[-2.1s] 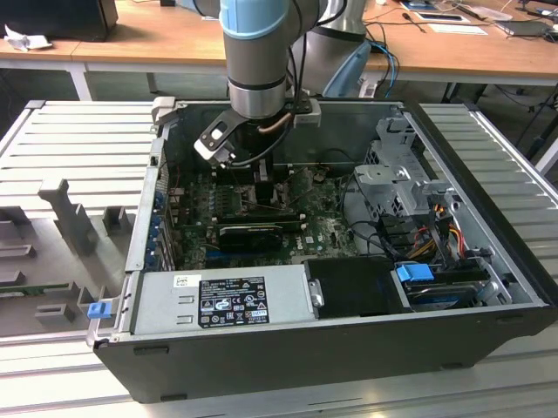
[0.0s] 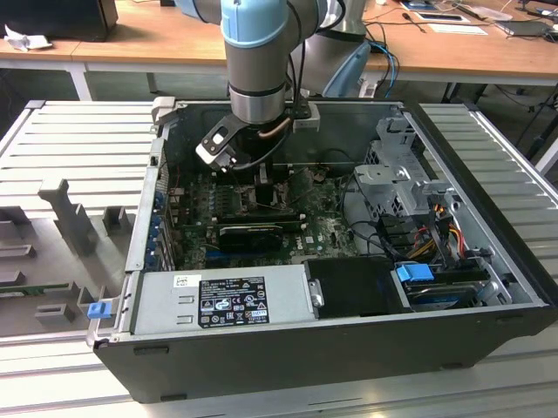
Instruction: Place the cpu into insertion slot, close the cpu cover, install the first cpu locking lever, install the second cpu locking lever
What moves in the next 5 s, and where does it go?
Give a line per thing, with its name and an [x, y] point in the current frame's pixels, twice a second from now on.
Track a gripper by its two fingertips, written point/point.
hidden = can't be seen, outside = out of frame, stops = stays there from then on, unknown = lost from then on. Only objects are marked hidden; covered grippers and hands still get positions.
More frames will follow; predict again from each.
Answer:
gripper: [264, 210]/[262, 189] [264, 207]/[262, 186] [264, 203]/[262, 190] [263, 195]/[263, 195] [263, 193]/[263, 193] [265, 193]/[265, 192] [269, 193]/[269, 192] stops

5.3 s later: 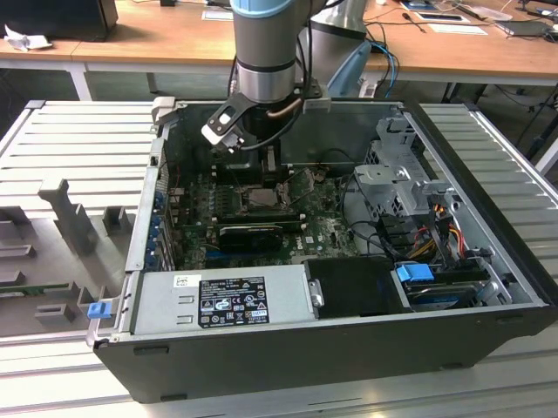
gripper: [270, 188]/[270, 187] [270, 186]/[270, 186] [270, 186]/[270, 186] [270, 186]/[270, 185] [270, 185]/[270, 185] [270, 184]/[270, 184] [270, 182]/[270, 182] [270, 181]/[270, 181] [270, 179]/[270, 179] [271, 176]/[271, 176] [277, 176]/[277, 175]

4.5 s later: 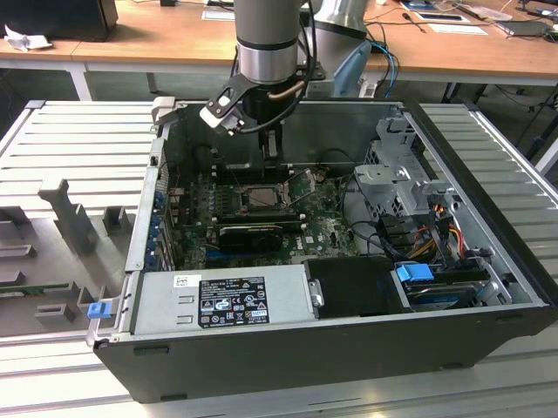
gripper: [271, 176]/[271, 176] [277, 176]/[277, 175] [284, 176]/[284, 175] [288, 175]/[288, 175] [290, 175]/[290, 175] [293, 175]/[293, 175] [295, 175]/[295, 175] [297, 175]/[297, 175] [299, 175]/[299, 175] [302, 175]/[302, 175] [304, 175]/[304, 175]

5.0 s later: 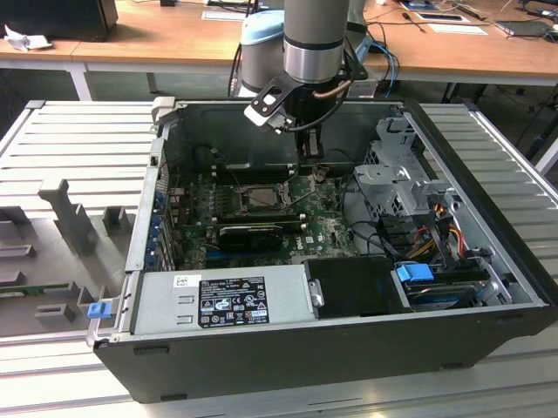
gripper: [304, 175]/[304, 175] [307, 175]/[307, 175] [312, 176]/[312, 175] [320, 177]/[320, 177] [325, 182]/[325, 181] [321, 182]/[320, 182] [318, 182]/[318, 182] [315, 182]/[315, 182] stops

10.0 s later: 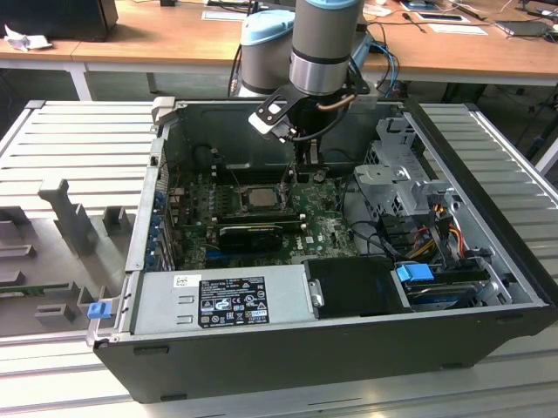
metal CPU socket cover: [288, 182] [287, 182] [286, 182] [286, 182] [285, 182] [284, 182] [278, 183] [272, 186] [268, 191] [263, 197] [263, 197]
gripper: [301, 183]/[301, 182] [301, 183]/[300, 182] [300, 183]/[300, 182] [298, 183]/[298, 182] [296, 183]/[296, 182] [295, 183]/[295, 182] [293, 183]/[293, 183] [287, 184]/[287, 183] [269, 187]/[269, 187] [264, 188]/[264, 187] [262, 188]/[262, 187]

